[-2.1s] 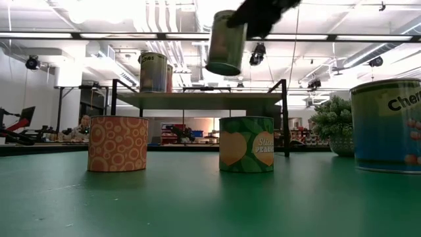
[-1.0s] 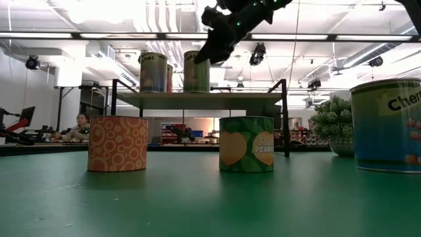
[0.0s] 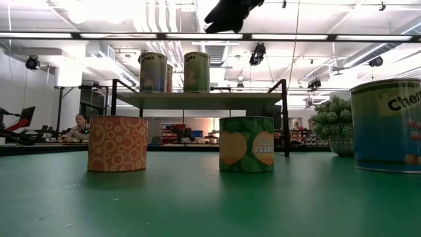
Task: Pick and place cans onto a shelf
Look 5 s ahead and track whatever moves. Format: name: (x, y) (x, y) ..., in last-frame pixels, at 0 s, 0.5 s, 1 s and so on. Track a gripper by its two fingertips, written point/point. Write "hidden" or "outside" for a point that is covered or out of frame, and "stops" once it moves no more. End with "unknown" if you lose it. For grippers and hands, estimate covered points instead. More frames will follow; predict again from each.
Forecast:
robot's right gripper: (208, 22)/(209, 32) (213, 61)/(213, 61) (209, 65)/(209, 65) (216, 72)/(216, 72) (209, 70)/(209, 70) (207, 68)/(207, 68) (204, 35)/(204, 35) (196, 46)/(196, 46) (204, 55)/(204, 55) (201, 49)/(201, 49) (195, 59)/(195, 59)

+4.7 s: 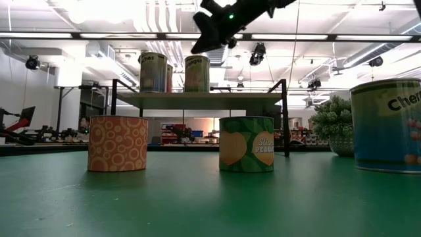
robot's right gripper: (195, 53)/(195, 53) (194, 60)/(194, 60) (194, 59)/(194, 59) (200, 48)/(200, 48) (196, 65)/(196, 65) (193, 62)/(193, 62) (193, 61)/(193, 61) (192, 57)/(192, 57) (192, 23)/(192, 23) (279, 46)/(279, 46) (356, 56)/(356, 56)

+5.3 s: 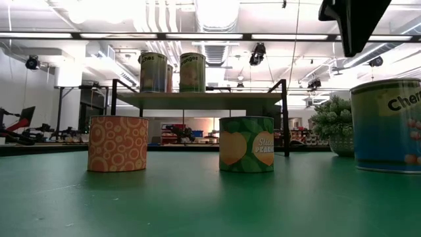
blue cherries can: (391, 126) (391, 126) (391, 126) (391, 126) (389, 126) (382, 126) (383, 126) (383, 125) (365, 84) (253, 22) (246, 66)
robot's right gripper: (364, 55)/(358, 59) (381, 40)/(369, 51) (394, 45)/(378, 63) (401, 62)/(386, 77) outside/(393, 92) (416, 79)/(384, 93) (414, 80)/(385, 92) (405, 94)/(380, 106) (380, 47)/(365, 73) outside/(269, 17) (244, 52)/(257, 58)

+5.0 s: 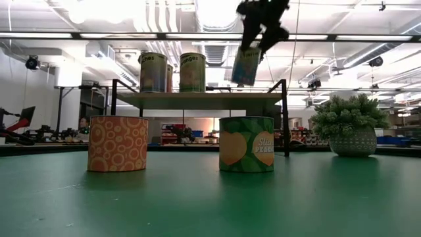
blue cherries can: (246, 66) (229, 79) (225, 79) (221, 80) (219, 80) (217, 81) (216, 81) (206, 81) (198, 80) stops
robot's right gripper: (244, 52)/(257, 58) (227, 67)/(239, 71) (220, 56)/(233, 61) (246, 62)/(252, 64) (235, 72)/(236, 73) (230, 62)/(230, 62) (238, 75)/(238, 75) (215, 73)/(215, 73) (216, 74)/(216, 74) (207, 69)/(207, 69) (208, 64)/(208, 64)

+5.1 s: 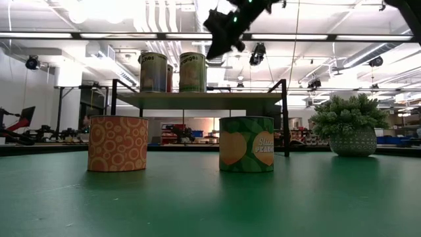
orange pineapple can: hidden hidden hidden hidden hidden hidden hidden (346, 19) (259, 17) (244, 61) (241, 72)
robot's right gripper: (208, 58)/(208, 58) (239, 8)/(239, 8) outside outside outside outside outside outside/(361, 10) (260, 0)/(271, 15) (244, 56)/(254, 61) (237, 69)/(247, 73)

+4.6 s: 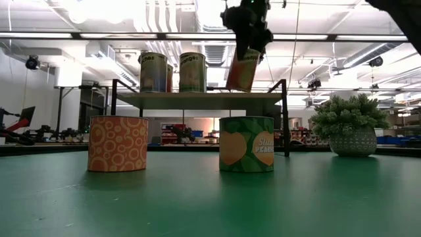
orange pineapple can: (243, 70) (241, 73) (241, 73) (241, 73) (236, 73) (229, 74) stops
robot's left gripper: outside outside outside outside outside outside outside outside outside (53, 23)/(53, 23) outside
robot's right gripper: (243, 60)/(252, 65) (235, 69)/(245, 73) (243, 44)/(252, 52) (265, 59)/(267, 60) (251, 67)/(251, 67) (249, 59)/(249, 59) (242, 19)/(242, 19) (255, 14)/(255, 14) outside outside (280, 3)/(280, 3)

